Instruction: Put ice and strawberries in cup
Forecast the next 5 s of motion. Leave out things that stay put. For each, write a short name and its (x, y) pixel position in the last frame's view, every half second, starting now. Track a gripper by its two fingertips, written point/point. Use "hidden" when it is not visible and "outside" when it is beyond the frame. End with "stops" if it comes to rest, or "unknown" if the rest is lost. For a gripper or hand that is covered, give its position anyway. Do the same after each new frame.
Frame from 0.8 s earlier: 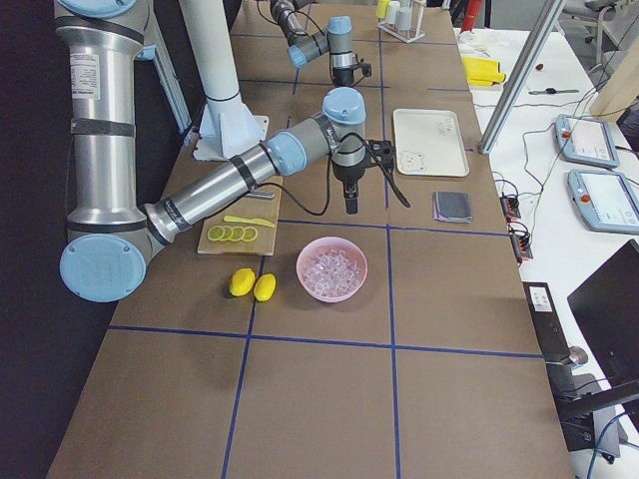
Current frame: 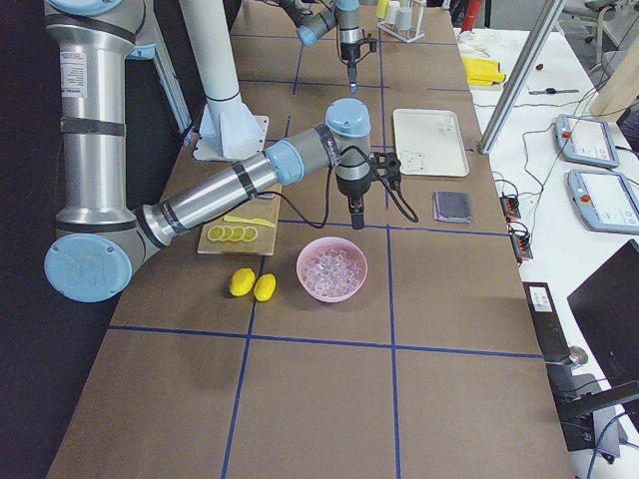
right gripper (near arm): (358, 229)/(357, 226) (373, 275)/(370, 271) (382, 312)/(376, 309) (382, 325)/(375, 321) (378, 330)/(371, 326) (378, 332)/(371, 329) (379, 333)/(371, 330) (379, 334)/(371, 331) (378, 334)/(370, 331) (376, 331)/(369, 328) (376, 328)/(369, 325)
left gripper (far arm): (352, 88)/(352, 85) (362, 40)/(362, 37) outside outside outside outside outside outside outside outside outside

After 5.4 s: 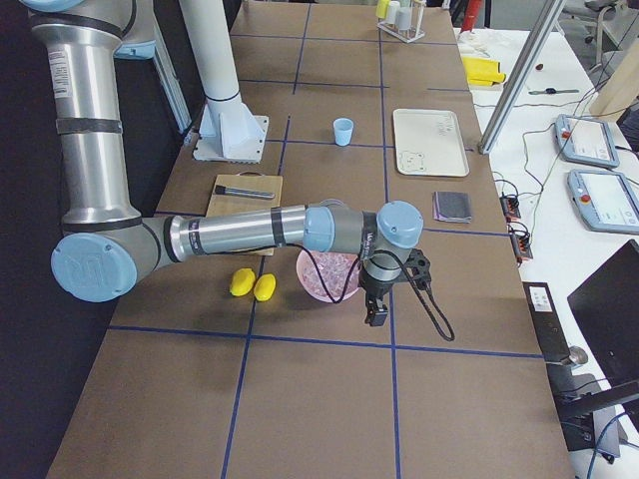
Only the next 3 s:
right gripper (near arm): (377, 325)/(370, 322) (377, 325)/(370, 322) (375, 327)/(368, 324) (371, 329)/(364, 326) (365, 335)/(359, 331) (361, 339)/(357, 334) (358, 341)/(355, 336)

